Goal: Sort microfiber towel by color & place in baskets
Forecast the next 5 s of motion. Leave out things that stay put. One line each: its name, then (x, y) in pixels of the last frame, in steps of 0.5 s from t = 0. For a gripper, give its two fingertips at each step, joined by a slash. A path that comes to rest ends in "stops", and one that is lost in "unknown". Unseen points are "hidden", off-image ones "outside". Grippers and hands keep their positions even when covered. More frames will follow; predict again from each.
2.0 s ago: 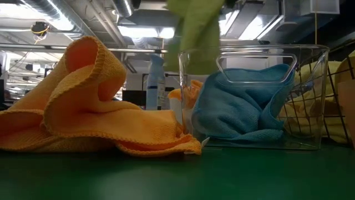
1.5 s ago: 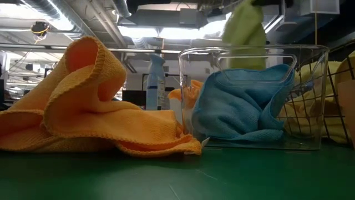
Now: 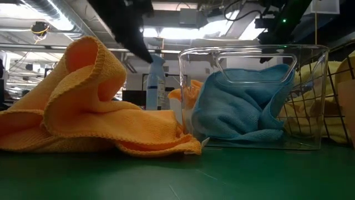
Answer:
pale green towel: hidden hidden hidden hidden hidden (150, 82) (166, 67) (168, 67) (168, 64) (201, 55) (266, 39)
robot's left gripper: (152, 62)/(152, 63) (144, 96)/(142, 98) (141, 107)/(138, 109) (134, 111)/(133, 111) (147, 86)/(147, 86) (184, 5)/(184, 5) outside outside outside outside outside
robot's right gripper: (264, 61)/(269, 59) (269, 64)/(274, 62) (268, 64)/(272, 62) (265, 63)/(269, 63) (253, 46)/(254, 54) (234, 5)/(230, 19) outside outside outside outside outside

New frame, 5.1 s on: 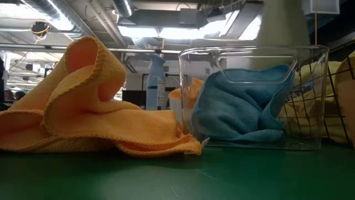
pale green towel: (280, 36) (304, 39) (261, 64) hidden hidden hidden hidden hidden hidden hidden hidden
robot's left gripper: outside outside outside outside (171, 17)/(170, 13) (144, 71)/(142, 69) (136, 92)/(135, 93) (121, 109)/(120, 110) (119, 114)/(118, 116) (122, 113)/(121, 114) (122, 114)/(121, 115)
robot's right gripper: outside outside (258, 27)/(258, 27) (276, 47)/(276, 47) (270, 68)/(270, 68) (274, 82)/(275, 82) (271, 81)/(277, 83) (260, 55)/(265, 61) (275, 51)/(283, 59) (301, 72)/(314, 72) (267, 71)/(278, 75)

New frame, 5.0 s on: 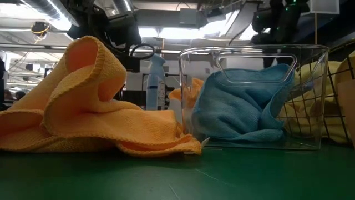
grey-blue towel with blue trim: hidden hidden hidden hidden hidden (124, 105) (139, 89) (155, 73) (164, 67) (175, 62) (180, 60)
robot's left gripper: (122, 114)/(121, 115) (122, 114)/(122, 114) (128, 112)/(127, 112) (127, 114)/(126, 115) (125, 119)/(125, 120) (154, 76)/(154, 76) outside outside outside outside outside
robot's right gripper: (267, 71)/(278, 75) (247, 54)/(253, 63) (242, 37)/(245, 49) (244, 26)/(244, 41) (238, 31)/(239, 46) (232, 44)/(234, 55) (219, 33)/(221, 42) outside/(198, 3) outside outside outside

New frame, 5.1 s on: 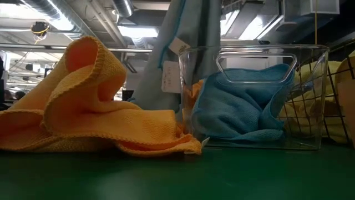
grey-blue towel with blue trim: (181, 60) (222, 40) (260, 8) (254, 75) (243, 86) (244, 89) (244, 90) (244, 89) (243, 92) stops
teal blue towel: (241, 104) (241, 104) (241, 104) (234, 117) (233, 123) stops
robot's left gripper: outside outside outside outside outside outside (164, 21)/(163, 18) (142, 72)/(141, 71) (132, 95)/(130, 94) (131, 101)/(129, 100) (134, 107)/(131, 106)
robot's right gripper: outside outside outside outside (218, 5)/(218, 5) (223, 68)/(223, 68) (223, 61)/(219, 67) (222, 25)/(217, 42) outside outside/(211, 2) outside/(212, 3)

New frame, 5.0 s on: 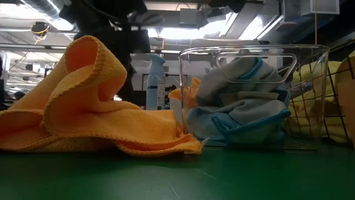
grey-blue towel with blue trim: (243, 93) (243, 93) (243, 93) (243, 93) (243, 93) (243, 93) (243, 93) (243, 93) (243, 93) (244, 96) (244, 102)
grey-blue towel with blue trim: hidden hidden (129, 99) (144, 69) (155, 67) (161, 62) (168, 56) (195, 45) (254, 26) (258, 36) (253, 46)
orange towel: (92, 108) (92, 108) (91, 108) (90, 108) (90, 109) (89, 111) stops
robot's left gripper: (134, 107)/(131, 106) (134, 125)/(133, 126) (161, 89)/(161, 89) (180, 10)/(180, 10) outside outside outside outside outside stops
robot's right gripper: outside/(212, 3) outside/(212, 4) outside/(212, 4) outside/(212, 3) outside outside outside outside outside outside outside

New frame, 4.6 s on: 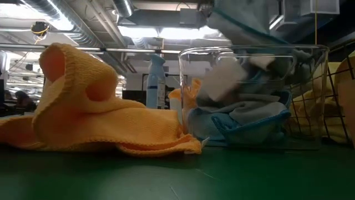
grey-blue towel with blue trim: (244, 97) (244, 103) (244, 104) (245, 110) (246, 112) (247, 114) stops
grey-blue towel with blue trim: (258, 39) (252, 47) (244, 54) (245, 64) (245, 72) (245, 77) stops
robot's left gripper: outside outside outside outside outside outside (162, 5)/(161, 1) (154, 4)/outside (127, 28)/(124, 21) (115, 68)/(112, 61) (120, 101)/(118, 94)
robot's right gripper: outside outside outside (227, 36)/(227, 36) (237, 89)/(237, 89) (238, 107)/(237, 107) (245, 86)/(234, 95) (252, 60)/(241, 71) (251, 44)/(241, 56) stops

